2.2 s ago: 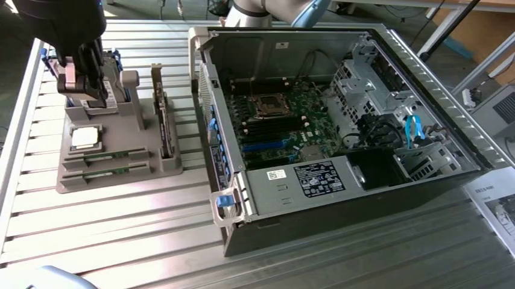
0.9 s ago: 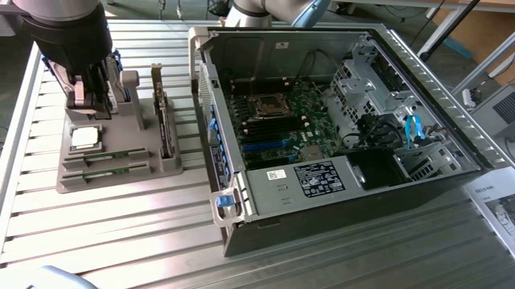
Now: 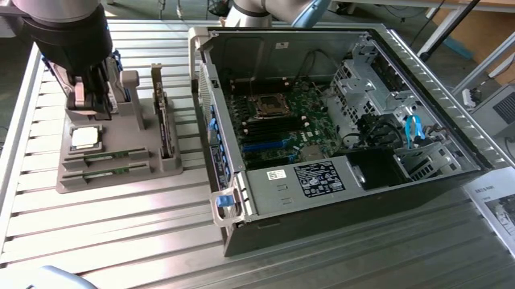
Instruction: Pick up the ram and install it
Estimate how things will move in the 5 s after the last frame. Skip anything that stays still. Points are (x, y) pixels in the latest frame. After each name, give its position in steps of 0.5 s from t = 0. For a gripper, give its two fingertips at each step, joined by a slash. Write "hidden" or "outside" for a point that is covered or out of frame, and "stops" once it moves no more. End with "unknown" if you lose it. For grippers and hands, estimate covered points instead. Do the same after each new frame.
gripper: (104, 111)/(103, 118) (104, 114)/(103, 121) (104, 118)/(103, 126) (104, 122)/(103, 129) (104, 123)/(102, 131) (104, 124)/(103, 131) (105, 127)/(104, 135) (107, 131)/(106, 138) (108, 134)/(107, 141) (109, 136)/(108, 143) (110, 138)/(109, 145)

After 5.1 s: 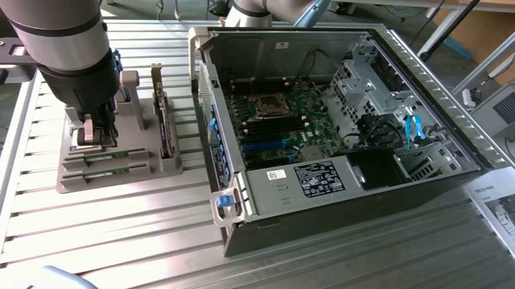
gripper: (110, 138)/(109, 145) (110, 139)/(109, 146) (110, 141)/(109, 148) (109, 143)/(109, 150) (109, 145)/(109, 152) (109, 145)/(109, 152) (110, 146)/(109, 154) (111, 149)/(110, 156) (112, 150)/(111, 158) (113, 152)/(112, 159) (115, 158)/(114, 165)

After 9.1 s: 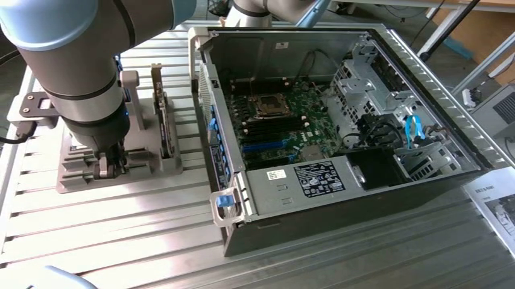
green RAM stick: (105, 173) (105, 173) (105, 173) (105, 172) (105, 172) (105, 170) (104, 168) (103, 166) (102, 163) (99, 160) (96, 155)
gripper: (118, 166)/(118, 173) (118, 166)/(118, 173) (118, 168)/(118, 172) (118, 169)/(118, 170) (118, 169)/(118, 170) (118, 169)/(118, 170) (117, 166)/(117, 167) (115, 163)/(115, 164) (114, 160)/(114, 161) (112, 156)/(112, 157) (110, 150)/(110, 152)

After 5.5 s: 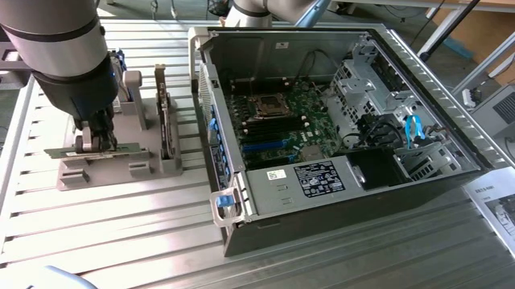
green RAM stick: (93, 151) (90, 147) (87, 143) (85, 139) (82, 135) (79, 131) (76, 126) (73, 122) (70, 119) (68, 116) (66, 113)
gripper: (108, 146)/(108, 148) (106, 142)/(106, 144) (104, 138)/(104, 140) (102, 134)/(102, 135) (100, 129)/(99, 130) (97, 124)/(97, 125) (95, 119)/(95, 121) (93, 114)/(92, 116) (91, 110)/(90, 112) stops

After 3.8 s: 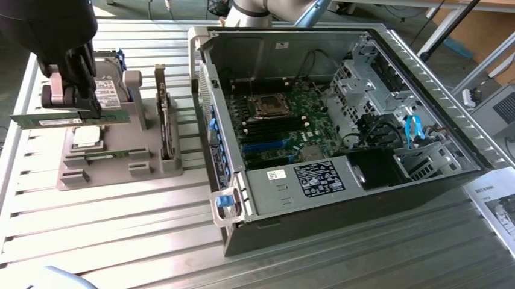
green RAM stick: (71, 120) (69, 117) (67, 115) (65, 112) (63, 109) (63, 108) (65, 107) (70, 106) (81, 106) (93, 105) (105, 104)
gripper: (91, 112)/(91, 113) (90, 109)/(90, 110) (90, 108)/(89, 110) (88, 106)/(88, 107) (87, 102)/(86, 103) (86, 100)/(86, 102) (87, 100)/(87, 102) (95, 99)/(95, 101) (106, 98)/(106, 100) (117, 98)/(117, 99) (129, 97)/(129, 98)

